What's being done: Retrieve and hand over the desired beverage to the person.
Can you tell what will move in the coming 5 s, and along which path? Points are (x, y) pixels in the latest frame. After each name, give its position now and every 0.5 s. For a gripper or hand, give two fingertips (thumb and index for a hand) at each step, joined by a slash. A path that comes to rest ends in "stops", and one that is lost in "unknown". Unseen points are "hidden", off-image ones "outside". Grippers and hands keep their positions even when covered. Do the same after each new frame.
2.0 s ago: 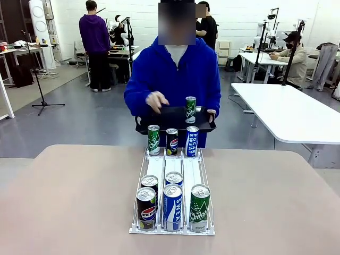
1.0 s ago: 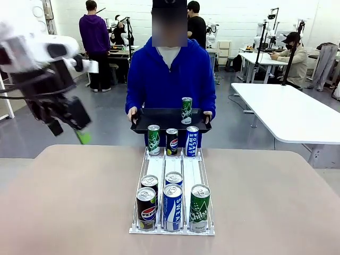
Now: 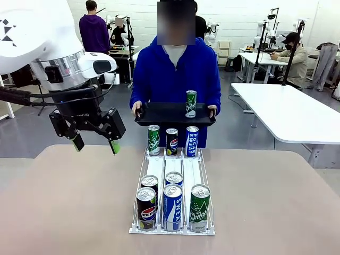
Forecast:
hand on the left: (140, 106)/(137, 116) (141, 102)/(138, 112) (143, 99)/(139, 110) (143, 98)/(140, 109) (143, 99)/(141, 109) outside outside outside outside outside outside
robot's left gripper: (115, 151)/(82, 148) (119, 157)/(86, 154) (142, 180)/(109, 176) (148, 187)/(118, 184) (155, 192)/(124, 191) (157, 194)/(126, 193) (157, 196)/(127, 195) (159, 196)/(129, 194) (155, 197)/(136, 196) (151, 197)/(142, 197) (148, 197)/(142, 196)

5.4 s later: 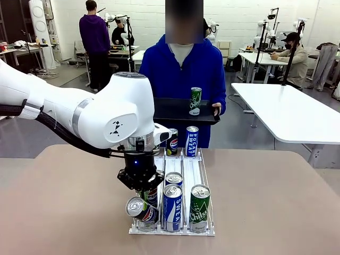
robot's left gripper: (144, 198)/(144, 198) (144, 198)/(144, 198) (144, 197)/(143, 197) (138, 180)/(137, 180) (132, 179)/(121, 178) (134, 182)/(119, 181) (141, 182)/(112, 180) (142, 197)/(114, 195) (143, 203)/(116, 203) (145, 206)/(118, 208) (152, 206)/(125, 209)

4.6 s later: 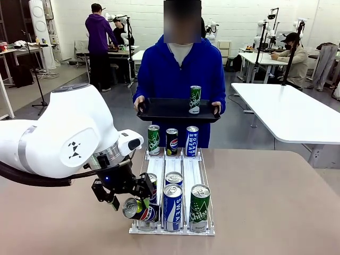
black Pepsi can: (141, 210) (141, 210) (142, 210) (143, 208) (129, 177) (137, 133) (155, 118) (162, 110) (161, 111) (147, 112) (150, 124)
black Pepsi can: (149, 193) (149, 193) (149, 193) (149, 193) (147, 209) stops
black serving tray: (179, 109) (179, 109) (179, 109) (179, 109) (180, 108) (180, 106) (181, 107) (178, 115) (174, 135) (172, 142) (171, 143)
green Chilsung can: (195, 100) (195, 100) (195, 100) (195, 100) (195, 98) (197, 94) (200, 94) (200, 100) (198, 120) (197, 127) (196, 128)
hand on the left: (143, 99)/(139, 110) (143, 99)/(139, 110) (143, 99)/(139, 110) (143, 99)/(139, 110) outside outside (138, 96)/(132, 108) (129, 102)/(125, 115) (120, 121)/(117, 135) (116, 128)/(114, 142) (116, 129)/(114, 144)
hand on the right: (212, 104)/(216, 113) (212, 104)/(216, 113) (212, 104)/(216, 113) (212, 104)/(216, 113) (214, 102)/(216, 111) (217, 98)/(219, 108) (221, 98)/(225, 110) (223, 105)/(227, 118) (223, 123)/(228, 139) (221, 130)/(226, 146) (221, 131)/(226, 147)
robot's left gripper: (147, 206)/(119, 208) (150, 208)/(127, 210) (150, 207)/(131, 210) (151, 206)/(134, 208) (139, 175)/(116, 170) (158, 111)/(134, 107) (175, 106)/(154, 104) (173, 105)/(152, 103) (172, 106)/(151, 104) (156, 108)/(138, 106) (153, 120)/(136, 119)

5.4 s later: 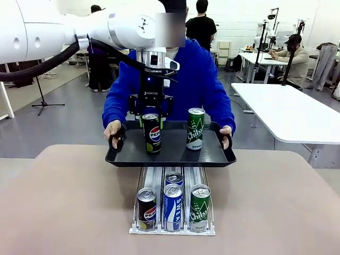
black Pepsi can: (152, 133) (154, 132) (157, 112) (172, 102) (203, 98) (232, 97) (255, 98) (274, 105) (291, 112) (305, 114) (307, 114)
black serving tray: (171, 144) (171, 142) (173, 122) (185, 111) (209, 104) (232, 102) (250, 103) (266, 110) (282, 117) (295, 118) (298, 118)
green Chilsung can: (195, 129) (196, 128) (197, 108) (206, 97) (228, 91) (245, 89) (257, 89) (266, 96) (277, 102) (290, 104) (292, 104)
hand on the left: (116, 129)/(114, 145) (120, 126)/(117, 141) (125, 107)/(121, 119) (139, 102)/(136, 112) (170, 102)/(172, 112) (205, 106)/(210, 112) (240, 110)/(237, 114) (272, 118)/(268, 124) (297, 126)/(292, 132) (311, 127)/(307, 133) (314, 127)/(309, 132)
hand on the right: (220, 131)/(225, 148) (222, 130)/(226, 146) (221, 113)/(225, 127) (226, 102)/(230, 113) (238, 93)/(244, 102) (245, 88)/(253, 96) (243, 88)/(254, 91) (253, 95)/(259, 98) (260, 101)/(267, 104) (272, 102)/(278, 106) (275, 102)/(281, 106)
robot's left gripper: (162, 127)/(140, 126) (162, 126)/(136, 124) (129, 101)/(109, 95) (77, 116)/(65, 108) (80, 119)/(68, 111) (80, 117)/(67, 109) (7, 92)/(7, 90) outside stops

